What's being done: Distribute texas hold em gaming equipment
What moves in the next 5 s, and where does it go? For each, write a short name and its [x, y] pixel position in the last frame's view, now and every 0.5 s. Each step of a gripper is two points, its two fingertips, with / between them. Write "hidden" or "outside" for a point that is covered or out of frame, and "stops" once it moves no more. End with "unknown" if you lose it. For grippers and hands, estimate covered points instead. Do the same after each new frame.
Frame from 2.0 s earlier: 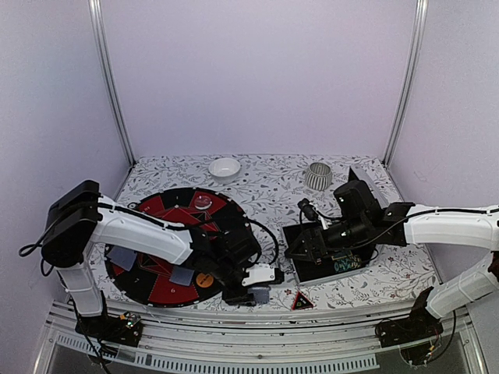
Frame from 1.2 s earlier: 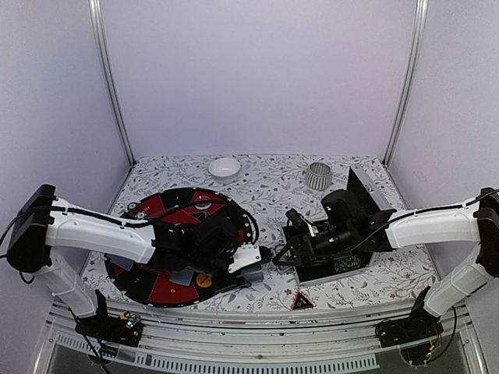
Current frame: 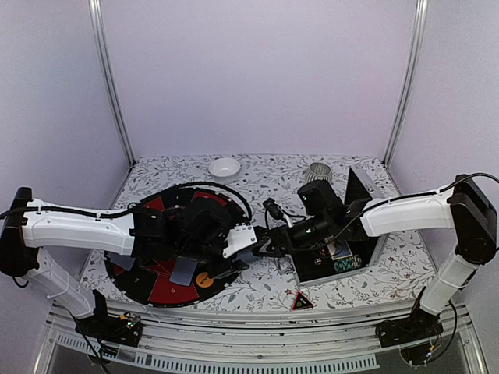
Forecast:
deck of blue-backed cards: [247, 256] [248, 256] [248, 256] [250, 255] [251, 255] [252, 259] [252, 276] [252, 292] stops
blue-backed playing card: [247, 255] [249, 255] [250, 255] [252, 254] [254, 254] [255, 258] [257, 274] [258, 291] stops
robot's left gripper: [241, 248]/[247, 266] [241, 248]/[246, 266] [241, 249]/[247, 267] [241, 249]/[246, 267] [240, 250]/[245, 268] [241, 253]/[247, 272] [243, 285]/[246, 301] [245, 282]/[249, 308] [242, 262]/[249, 294] [226, 246]/[236, 282] [224, 244]/[235, 280]
robot's right gripper: [255, 252]/[268, 250] [258, 251]/[268, 249] [257, 250]/[262, 249] [263, 246]/[264, 246] [265, 246]/[266, 246] [264, 248]/[269, 247] [283, 241]/[294, 238] [300, 265]/[318, 258] [291, 310]/[319, 293] [288, 314]/[313, 296] [291, 312]/[311, 296]

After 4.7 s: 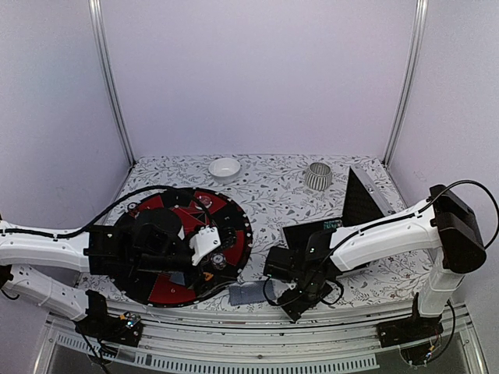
robot's left gripper: [225, 245]/[235, 280] [224, 245]/[235, 280] [223, 244]/[234, 279] [223, 243]/[229, 278] [260, 268]/[254, 293] [258, 275]/[250, 298] [257, 285]/[254, 291] [252, 277]/[251, 280] [218, 206]/[219, 208] [223, 198]/[225, 200] [221, 197]/[230, 213]
robot's right gripper: [290, 314]/[312, 297] [293, 311]/[308, 297] [290, 311]/[306, 297] [277, 301]/[291, 287] [260, 296]/[265, 279] [258, 300]/[259, 284] [255, 301]/[255, 284] [257, 287]/[263, 259] [287, 231]/[304, 212] stops

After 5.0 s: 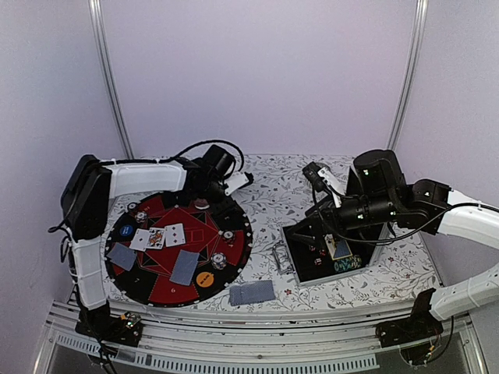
black and red triangular marker: hidden hidden [228, 206] [229, 213] [228, 213] hidden hidden [233, 210] [230, 217] hidden hidden
robot's left gripper: [222, 194]/[231, 210] [229, 203]/[240, 222] [216, 181]/[237, 196] [216, 203]/[237, 213] [220, 204]/[235, 211] [222, 210]/[235, 215] [226, 213]/[238, 220] [225, 195]/[239, 202] [227, 206]/[239, 213] [234, 217]/[245, 226] [237, 218]/[249, 231]

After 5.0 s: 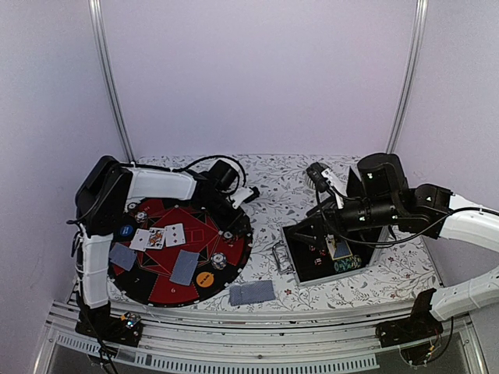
blue-backed playing card: [258, 291] [258, 291] [258, 291] [258, 291] [259, 293] [254, 293] [253, 293] [253, 292] [252, 290] [250, 288] [249, 286]
robot's left gripper: [237, 220]/[249, 232] [256, 223]/[263, 258] [241, 268]/[244, 304] [240, 277]/[243, 308] [242, 282]/[244, 310] [240, 281]/[243, 307] [243, 283]/[245, 309] [248, 285]/[249, 303] [243, 283]/[245, 300] [241, 282]/[243, 299] [240, 279]/[241, 297]
robot's right gripper: [289, 232]/[307, 216] [289, 234]/[304, 221] [277, 276]/[283, 275] [269, 289]/[280, 287] [266, 291]/[275, 290] [268, 286]/[269, 286] [270, 287]/[273, 287] [270, 286]/[278, 286] [265, 286]/[271, 286] [264, 284]/[267, 285] [260, 282]/[264, 283]

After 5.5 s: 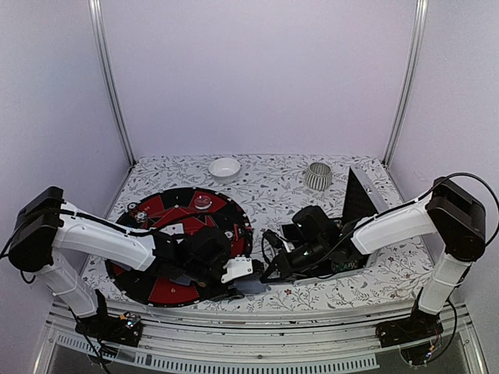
blue-backed playing card: [251, 284] [261, 285] [280, 267] [275, 235] [271, 231] [272, 241] [268, 250] [263, 256] [263, 256] hidden hidden
robot's left gripper: [240, 278]/[242, 296] [241, 281]/[243, 299] [247, 263]/[251, 291] [238, 220]/[246, 253] [230, 223]/[237, 255] [229, 216]/[237, 243] [236, 234]/[236, 256] [245, 243]/[244, 255] [249, 253]/[249, 253] [209, 215]/[209, 215] [185, 227]/[185, 227]
robot's right gripper: [263, 280]/[263, 280] [273, 276]/[274, 276] [291, 262]/[291, 262] [291, 228]/[292, 228] [287, 226]/[287, 225] [287, 238]/[288, 238] [285, 243]/[286, 243] [279, 249]/[279, 249] [276, 250]/[277, 250] [293, 208]/[312, 204] [294, 213]/[314, 208]

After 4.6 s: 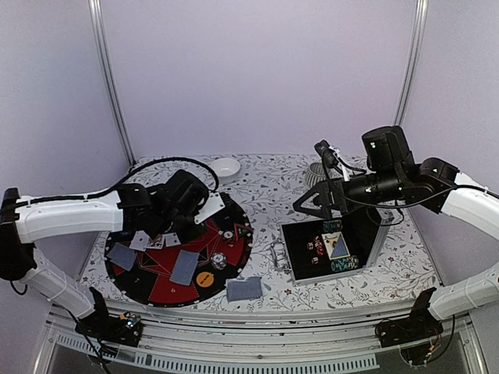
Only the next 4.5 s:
robot's left gripper: [200, 219]/[200, 219] [186, 225]/[186, 225] [187, 237]/[187, 237] [194, 240]/[194, 240] [190, 246]/[190, 246] [185, 249]/[185, 249] [188, 237]/[188, 237] [187, 244]/[187, 244] [180, 237]/[187, 252] [191, 213]/[206, 242]
robot's right gripper: [294, 207]/[313, 202] [294, 214]/[314, 209] [294, 215]/[314, 210] [293, 216]/[313, 211] [293, 216]/[313, 211] [293, 216]/[313, 211] [293, 217]/[313, 212] [293, 217]/[313, 212] [293, 218]/[313, 213] [307, 204]/[320, 196]

